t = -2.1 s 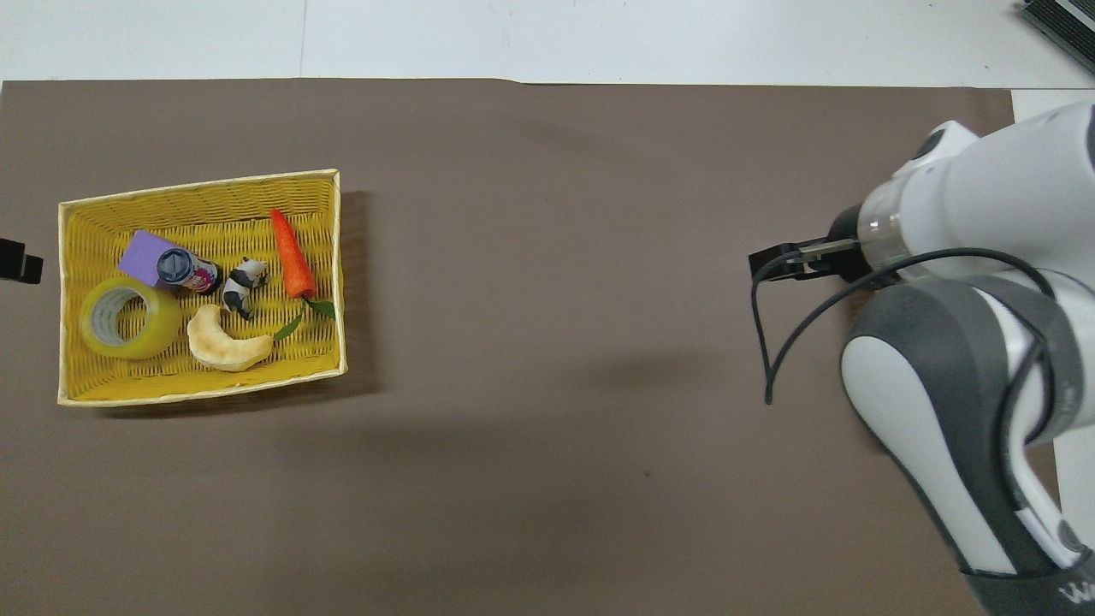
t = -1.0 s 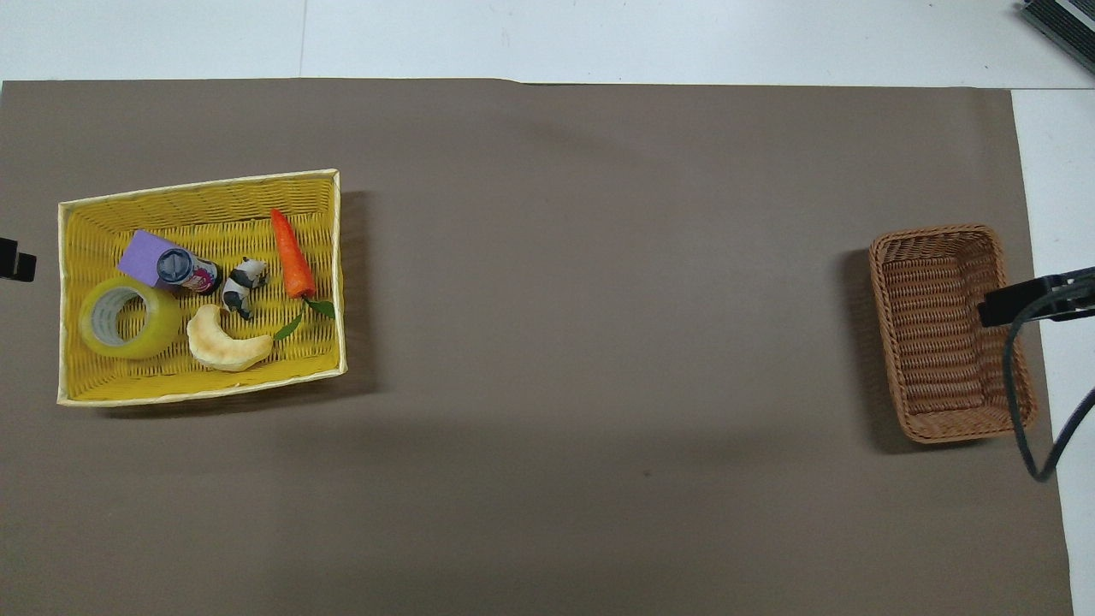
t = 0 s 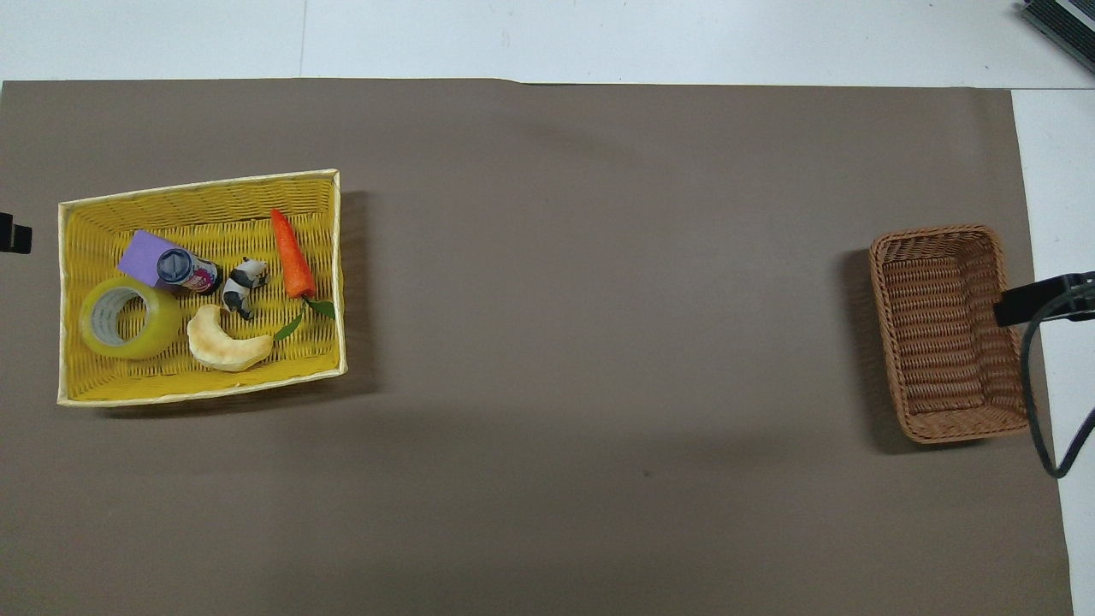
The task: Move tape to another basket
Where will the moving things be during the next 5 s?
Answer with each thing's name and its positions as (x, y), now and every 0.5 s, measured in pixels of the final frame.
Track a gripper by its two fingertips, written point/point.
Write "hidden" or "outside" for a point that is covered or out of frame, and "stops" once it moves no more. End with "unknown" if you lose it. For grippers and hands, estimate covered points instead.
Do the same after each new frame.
yellow tape roll: (130, 318) (130, 318) (130, 318) (130, 318) (130, 318) (130, 318) (130, 318) (130, 325) (130, 336) (119, 320) (216, 302)
robot's left gripper: (16, 239)/outside (33, 247)/outside (34, 254)/outside (42, 271)/outside (61, 315)/outside (87, 322)/(36, 285) (109, 336)/(64, 300) (119, 333)/(88, 307) (113, 326)/(102, 317) (82, 300)/(70, 289) (185, 286)/(171, 278)
robot's right gripper: outside/(1005, 312) outside/(999, 313) (1092, 311)/(993, 320) (1087, 317)/(989, 325) (1080, 320)/(983, 328) stops

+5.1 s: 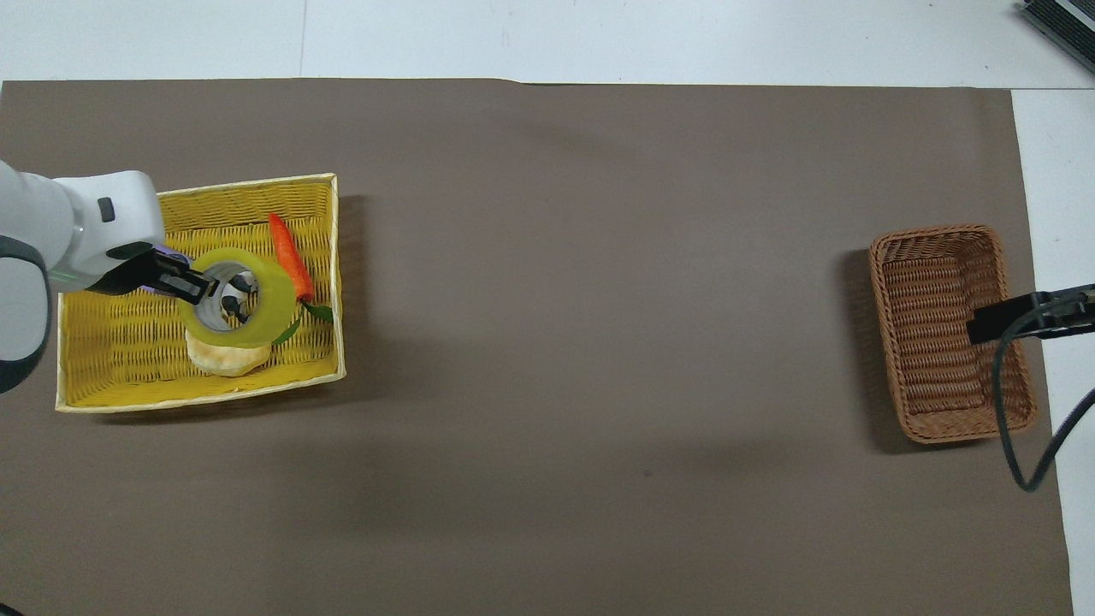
yellow tape roll: (238, 299) (347, 295) (416, 293) (452, 286) (480, 285) (496, 281) (505, 283) (510, 287) (510, 287) (513, 290) (518, 294)
robot's left gripper: (210, 285)/(195, 278) (320, 288)/(305, 285) (389, 289)/(374, 287) (424, 282)/(409, 281) (447, 282)/(432, 283) (471, 282)/(456, 282) (474, 281)/(459, 282) (479, 285)/(465, 286) (480, 286)/(465, 287) (480, 286)/(465, 287) (491, 294)/(476, 294)

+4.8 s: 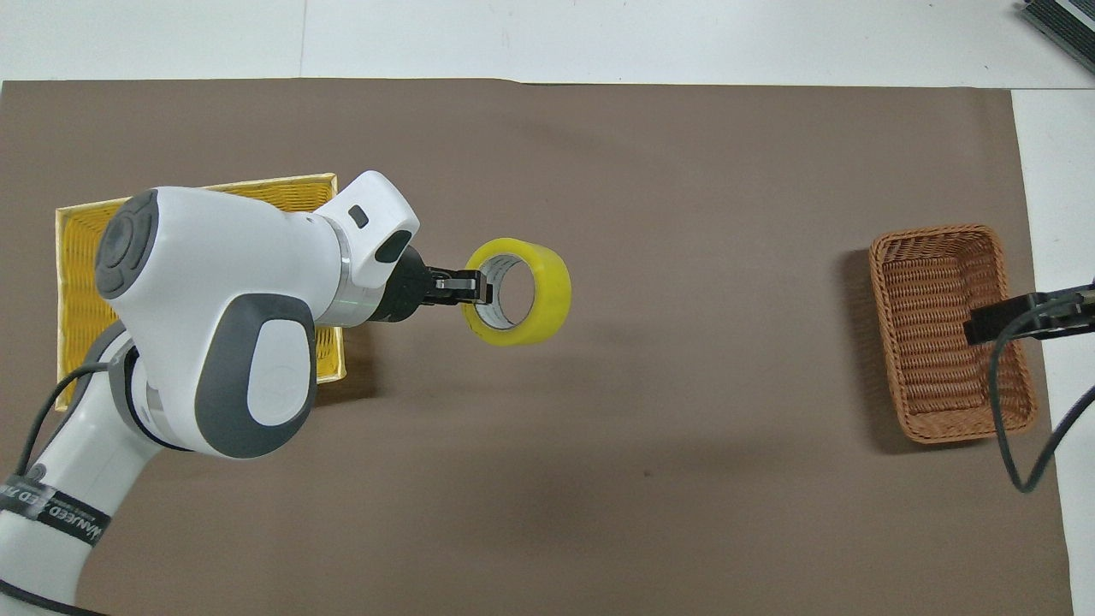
yellow tape roll: (517, 293) (520, 296) (526, 300) (542, 313) (544, 315) (541, 304) (541, 300) (544, 309) (554, 308) (612, 313) (737, 298)
robot's left gripper: (487, 291)/(472, 291) (490, 294)/(475, 294) (496, 298)/(481, 298) (514, 312)/(499, 312) (514, 312)/(498, 312) (511, 301)/(496, 301) (512, 296)/(497, 297) (520, 287)/(476, 288) (525, 287)/(461, 288) (473, 300)/(407, 300) (327, 283)/(249, 274)
robot's right gripper: (1070, 322)/(974, 331) (1010, 319)/(926, 325) (829, 292)/(768, 295) (690, 245)/(627, 241) (612, 254)/(550, 247) (598, 296)/(542, 294) (580, 314)/(546, 312) (582, 325)/(553, 321) (584, 319)/(579, 318) (643, 319)/(638, 319) (764, 305)/(759, 304)

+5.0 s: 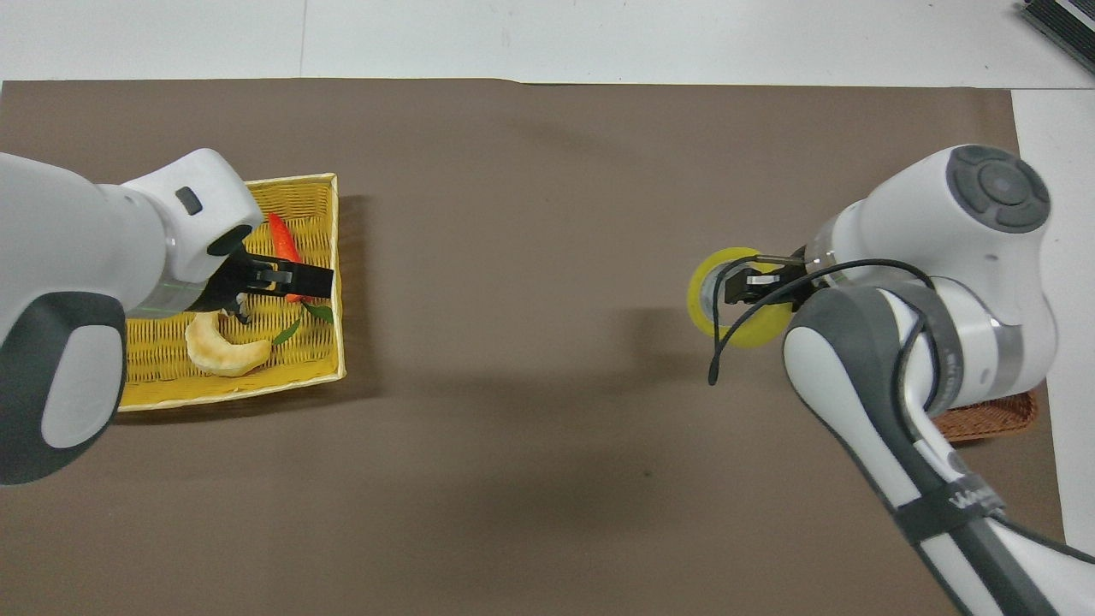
yellow tape roll: (739, 298) (880, 303) (956, 340) (975, 368) stops
robot's left gripper: (324, 282)/(246, 273) (142, 266)/(47, 249) (93, 287)/outside stops
robot's right gripper: (767, 304)/(762, 304) (914, 304)/(909, 304) (1003, 349)/(996, 349) (1055, 346)/(986, 344) (1039, 279)/(956, 275) (1081, 256)/(990, 248) outside/(999, 249) outside/(1014, 250) (1085, 248)/(985, 245) outside/(1012, 263) outside/(1017, 260)

